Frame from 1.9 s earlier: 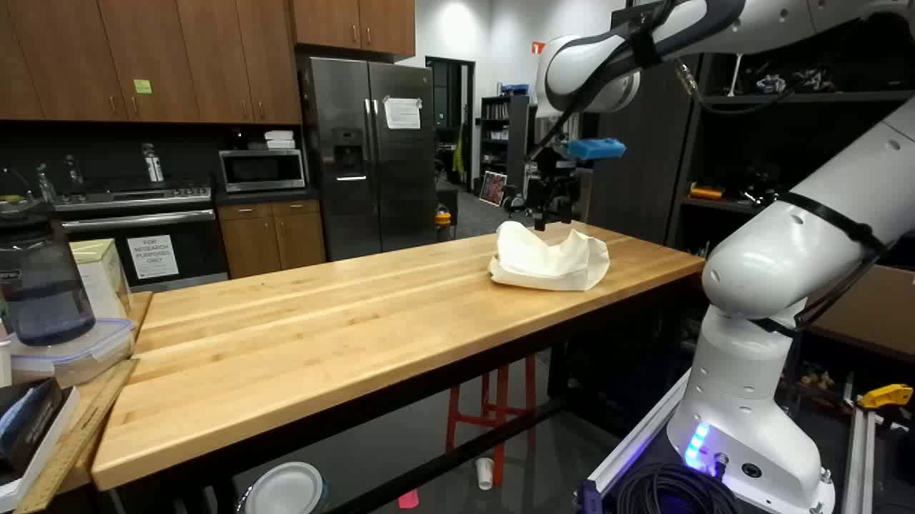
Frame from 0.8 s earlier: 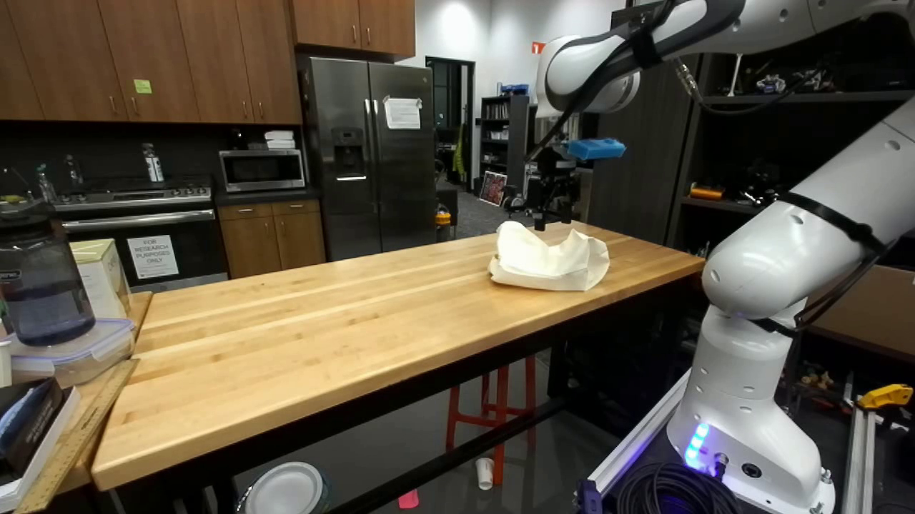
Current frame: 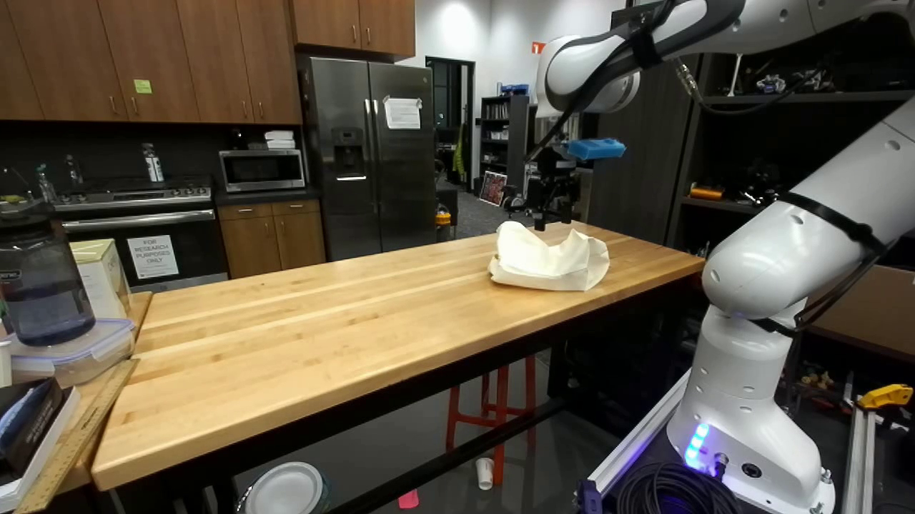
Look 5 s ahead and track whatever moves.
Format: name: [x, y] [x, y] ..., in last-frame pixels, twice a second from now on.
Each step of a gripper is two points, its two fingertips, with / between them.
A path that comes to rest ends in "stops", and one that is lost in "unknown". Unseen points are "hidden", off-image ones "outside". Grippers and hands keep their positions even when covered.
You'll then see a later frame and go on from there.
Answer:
gripper: [564, 226]/[540, 233] [564, 226]/[540, 233] [561, 222]/[538, 231] [535, 170]/[515, 184] [523, 164]/[500, 175] [524, 173]/[498, 182] [524, 190]/[497, 198] [531, 200]/[502, 208] [538, 214]/[509, 222] [533, 226]/[504, 233] [517, 226]/[489, 233]

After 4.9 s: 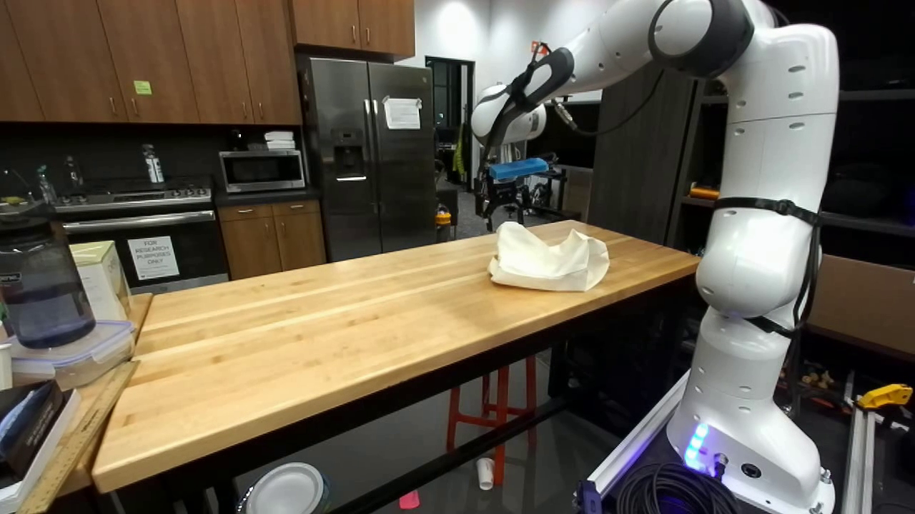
gripper: [520, 226]/[492, 232] [519, 228]/[493, 238] [516, 215]/[492, 230] [509, 216]/[483, 225] [508, 209]/[479, 211] [515, 218]/[486, 218] [525, 228]/[496, 228] [533, 238]/[504, 239] [534, 250]/[509, 253] [516, 261]/[507, 262] [493, 254]/[492, 254]

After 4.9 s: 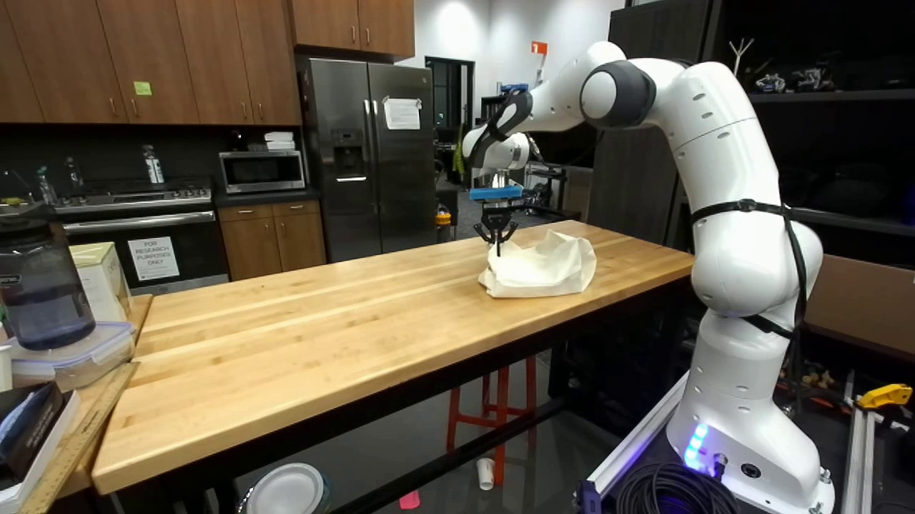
cream cloth: [540, 267] [535, 268] [530, 268] [536, 264] [533, 259] [500, 257] [476, 257] [489, 259] [511, 258] [518, 257] [504, 257]
gripper: [499, 257]/[497, 257] [481, 255]/[480, 255] [496, 265]/[494, 265] [508, 253]/[506, 253] [499, 243]/[498, 243] [467, 236]/[466, 236] [453, 238]/[452, 239] [481, 248]/[480, 248] [516, 249]/[515, 249] [531, 247]/[530, 248] [520, 238]/[519, 239]

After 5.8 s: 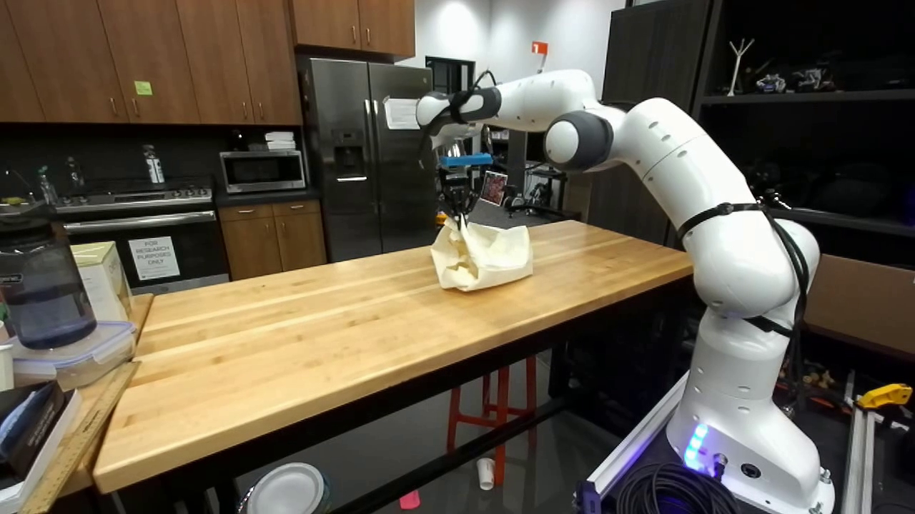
cream cloth: [480, 257] [487, 260] [494, 262] [499, 261] [503, 260] [499, 254] [496, 250] [500, 250] [505, 252] [506, 257] [490, 264]
gripper: [464, 230]/[463, 230] [476, 245]/[475, 245] [496, 254]/[495, 254] [506, 253]/[506, 253] [509, 248]/[508, 248] [499, 240]/[499, 240] [495, 238]/[494, 238] [501, 251]/[500, 251] [507, 264]/[506, 265] [504, 271]/[503, 271] [487, 277]/[486, 277]

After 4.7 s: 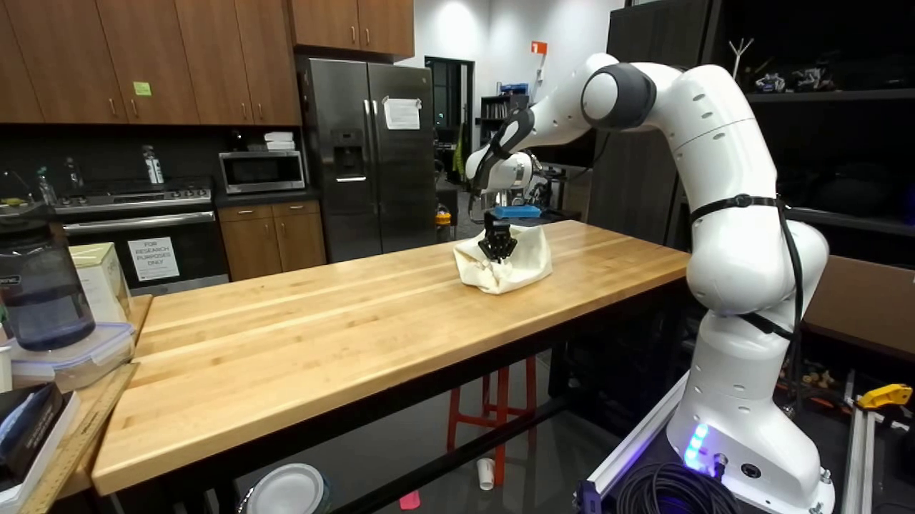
cream cloth: [505, 258] [483, 266] [448, 283] [412, 301] [388, 310] [417, 286] [462, 265] [490, 254] [495, 254] [468, 268] [432, 287]
gripper: [500, 273]/[499, 273] [475, 281]/[474, 281] [425, 302]/[424, 303] [381, 329]/[379, 330] [371, 329]/[369, 330] [405, 299]/[403, 299] [461, 257]/[460, 257] [491, 241]/[490, 241] [482, 255]/[481, 254] [449, 273]/[448, 273] [407, 307]/[405, 307]

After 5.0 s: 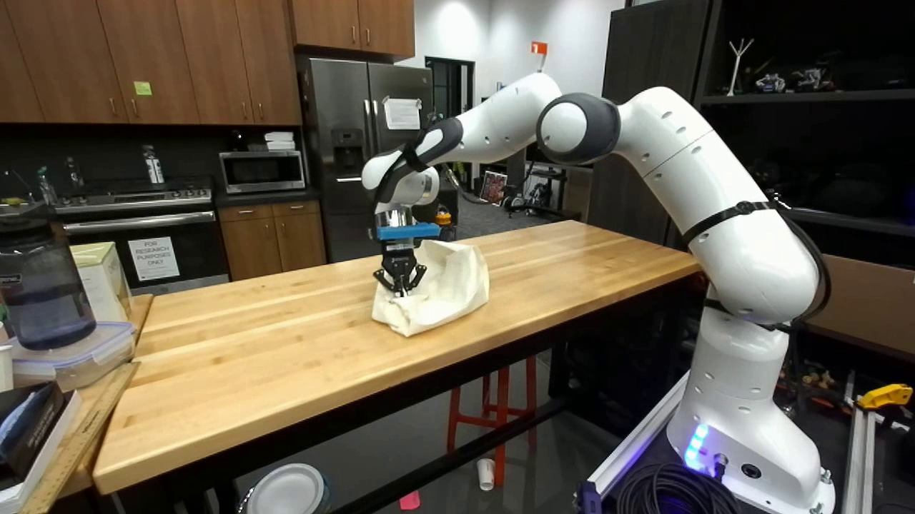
cream cloth: [432, 287] [393, 316] [385, 323] [415, 299] [445, 276] [457, 267] stops
gripper: [407, 307]/[405, 307] [368, 343]/[366, 343] [363, 348]/[361, 349] [388, 319]/[386, 319] [431, 288]/[429, 288] [455, 269]/[454, 269] [444, 261]/[443, 261] [430, 274]/[429, 274] [438, 271]/[436, 271] stops

